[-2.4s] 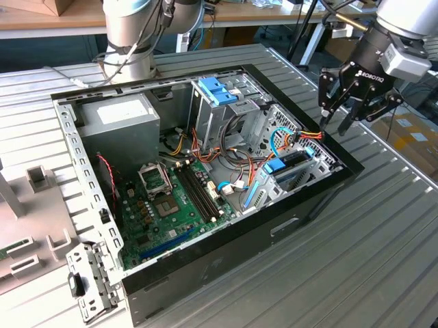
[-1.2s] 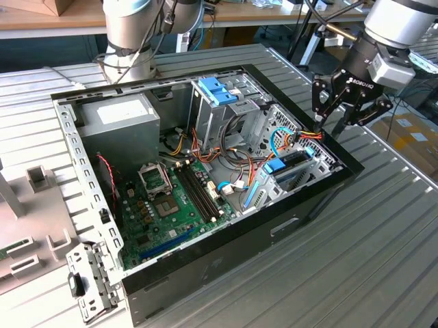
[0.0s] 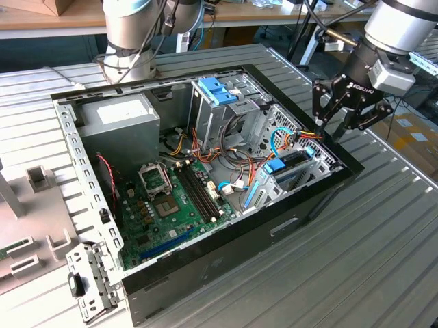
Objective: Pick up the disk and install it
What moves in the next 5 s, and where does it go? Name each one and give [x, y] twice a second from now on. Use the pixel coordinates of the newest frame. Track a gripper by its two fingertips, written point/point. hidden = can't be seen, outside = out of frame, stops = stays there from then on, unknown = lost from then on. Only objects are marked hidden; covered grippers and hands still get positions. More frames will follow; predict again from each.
gripper: [319, 132]/[336, 136] [319, 132]/[335, 137] [320, 133]/[334, 137] [324, 134]/[329, 136] [324, 134]/[329, 135] [325, 132]/[330, 133] [324, 131]/[328, 132] [324, 131]/[328, 132] [324, 131]/[327, 132] [322, 132]/[326, 133] [320, 133]/[323, 134]

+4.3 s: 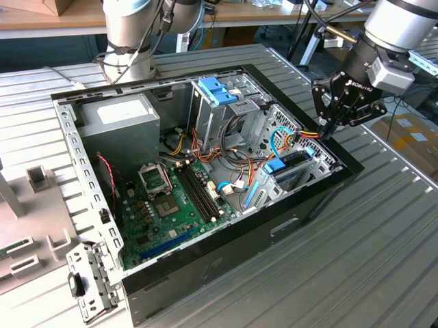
black power connector with colored wires: [322, 136] [319, 137] [317, 138] [314, 139] [312, 140] [309, 141] [307, 141] [304, 142] [301, 144] [299, 145] [297, 146]
gripper: [323, 131]/[327, 132] [321, 132]/[325, 133] [318, 134]/[322, 135] [316, 134]/[320, 136] [314, 135]/[317, 137] [312, 136]/[316, 137] [309, 137]/[313, 139] [305, 139]/[309, 140] [302, 140]/[306, 141] [300, 141]/[304, 142] [298, 142]/[302, 143]

